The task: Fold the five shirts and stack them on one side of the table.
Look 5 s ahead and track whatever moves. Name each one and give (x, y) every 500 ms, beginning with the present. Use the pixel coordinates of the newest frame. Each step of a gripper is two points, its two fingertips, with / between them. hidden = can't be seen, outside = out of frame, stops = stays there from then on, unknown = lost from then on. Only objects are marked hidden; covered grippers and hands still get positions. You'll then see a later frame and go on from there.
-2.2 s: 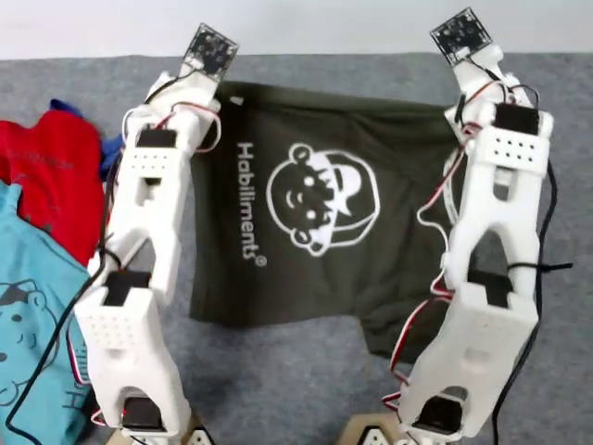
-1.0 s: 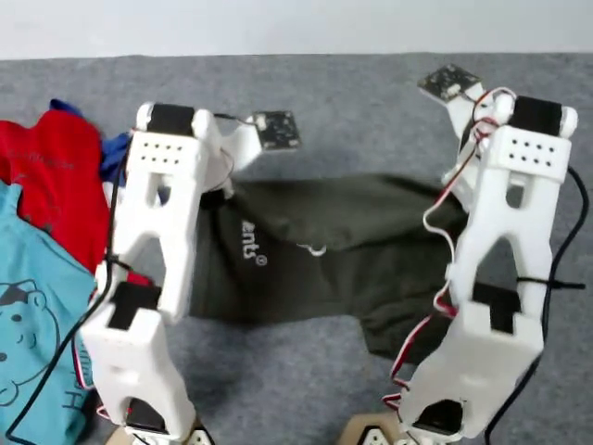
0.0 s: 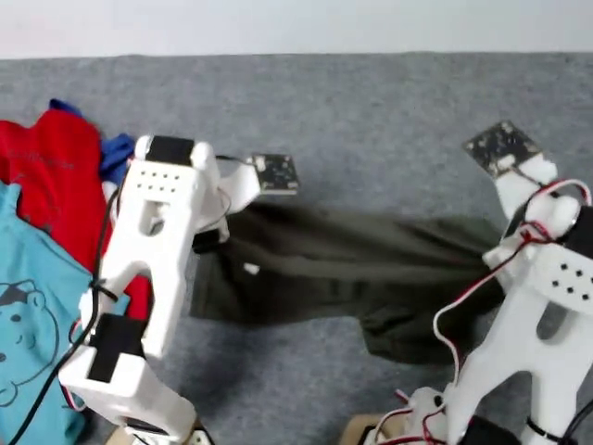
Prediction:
left gripper: (204, 248)/(207, 251) (204, 249)/(207, 252) (204, 256)/(207, 259) (200, 259)/(203, 262) (196, 247)/(206, 254) (192, 236)/(208, 246) (187, 228)/(206, 238) (182, 222)/(199, 231) (166, 221)/(184, 228) (158, 222)/(176, 228) (158, 229)/(175, 235)
right gripper: (508, 278)/(512, 275) (491, 309)/(496, 306) (487, 288)/(492, 286) (485, 281)/(490, 278) (478, 264)/(488, 261) (471, 248)/(486, 243) (455, 237)/(472, 233) (435, 229)/(451, 227) (432, 228)/(447, 226) (433, 222)/(444, 222) (448, 203)/(455, 203)

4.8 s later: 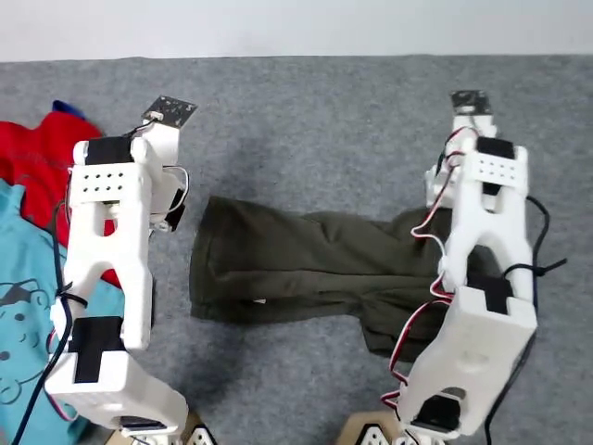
dark green T-shirt: (346, 273) (350, 267) (359, 257) (359, 257) (359, 257) (357, 258) (350, 261) stops
left gripper: (158, 225)/(176, 231) (157, 235)/(173, 241) (157, 235)/(173, 242) (167, 235)/(183, 242) (222, 226)/(240, 233) (230, 223)/(248, 232) (221, 229)/(236, 236) (221, 227)/(237, 234) (229, 225)/(246, 232) (233, 243)/(251, 250) (216, 280)/(234, 289)
right gripper: (443, 205)/(450, 204) (455, 201)/(462, 201) (470, 193)/(477, 193) (461, 181)/(478, 181) (435, 189)/(453, 187) (415, 202)/(431, 200) (418, 203)/(431, 201) (426, 201)/(439, 199) (418, 201)/(434, 198) (439, 192)/(456, 189) (443, 243)/(460, 240)

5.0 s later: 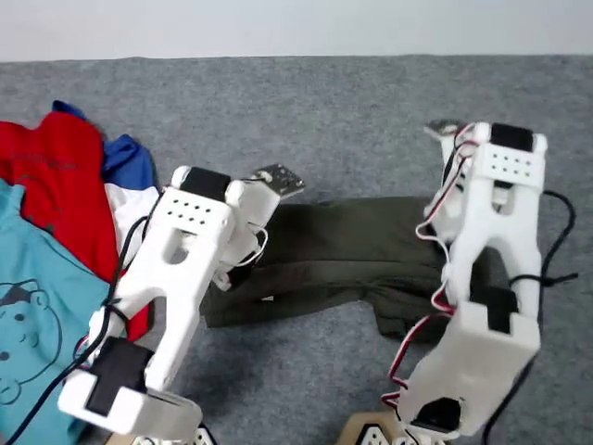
left gripper: (216, 280)/(234, 289) (169, 286)/(185, 294) (154, 295)/(175, 300) (157, 289)/(178, 295) (159, 289)/(180, 295) stops
right gripper: (443, 243)/(460, 240) (431, 307)/(449, 304) (407, 321)/(425, 314) (388, 321)/(407, 314) (385, 320)/(404, 314) (393, 316)/(411, 311) (390, 309)/(409, 304) (384, 310)/(400, 305) (396, 302)/(410, 299) (407, 299)/(418, 295) (408, 305)/(418, 301)

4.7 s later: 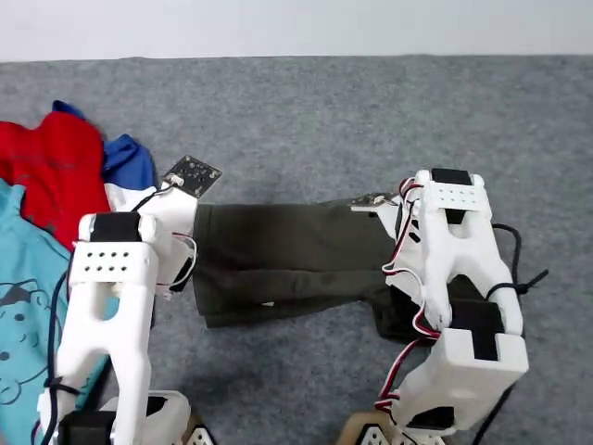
left gripper: (158, 288)/(179, 295) (163, 287)/(183, 293) (169, 285)/(188, 291) (185, 273)/(203, 281) (204, 260)/(222, 268) (208, 270)/(224, 278) (208, 285)/(223, 295) (208, 301)/(221, 311) (207, 308)/(221, 316) (211, 275)/(230, 283) (232, 250)/(250, 258)
right gripper: (408, 300)/(418, 297) (408, 308)/(418, 304) (409, 316)/(419, 312) (431, 312)/(444, 308) (459, 305)/(476, 302) (466, 308)/(483, 306) (467, 315)/(484, 313) (468, 322)/(485, 321) (468, 322)/(485, 321) (453, 291)/(473, 287) (420, 254)/(437, 249)

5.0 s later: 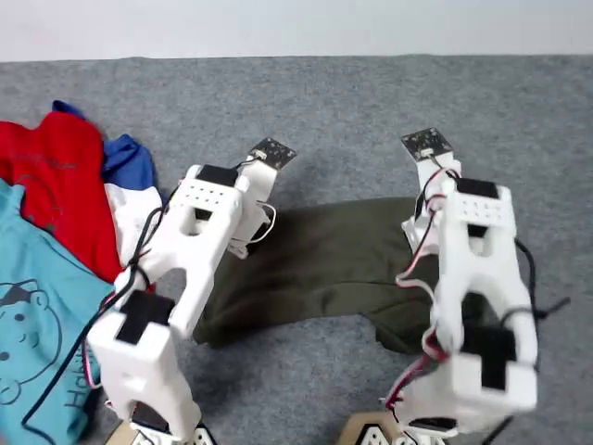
dark green T-shirt: (347, 267) (347, 261) (348, 255) stops
left gripper: (232, 250)/(250, 258) (237, 227)/(254, 234) (242, 203)/(259, 211) (240, 217)/(258, 224) (236, 246)/(254, 253) (206, 244)/(223, 252) (183, 240)/(200, 248) (183, 243)/(199, 252) (183, 246)/(200, 254) stops
right gripper: (420, 254)/(437, 249) (427, 233)/(443, 230) (435, 213)/(449, 210) (429, 206)/(445, 203) (423, 249)/(440, 247) (435, 283)/(452, 282) (445, 301)/(462, 301) (451, 303)/(467, 304) (458, 305)/(470, 307) (466, 306)/(475, 307) (490, 313)/(499, 315)

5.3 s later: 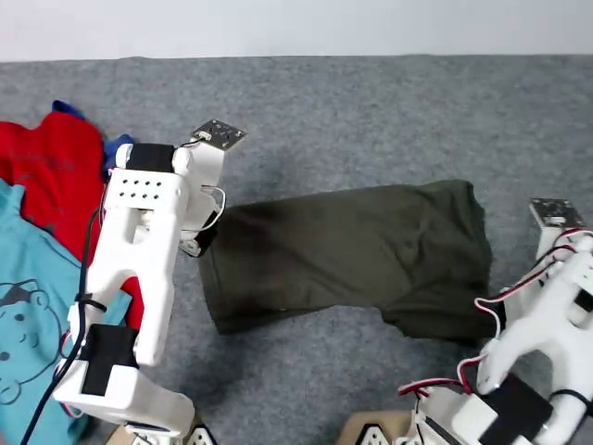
left gripper: (184, 248)/(200, 258) (229, 287)/(246, 298) (237, 299)/(251, 311) (234, 308)/(247, 319) (246, 298)/(261, 310) (241, 293)/(256, 306) (236, 289)/(250, 301) (235, 279)/(251, 289) (246, 275)/(263, 285) (310, 296)/(323, 307) (374, 317)/(382, 330)
right gripper: (508, 324)/(517, 327) (512, 323)/(529, 327) (550, 317)/(568, 321) (556, 324)/(574, 327) (556, 324)/(574, 327) (558, 324)/(576, 328) (561, 324)/(578, 328) (561, 324)/(578, 328) (559, 324)/(577, 328) (554, 324)/(571, 330) (548, 323)/(565, 331)

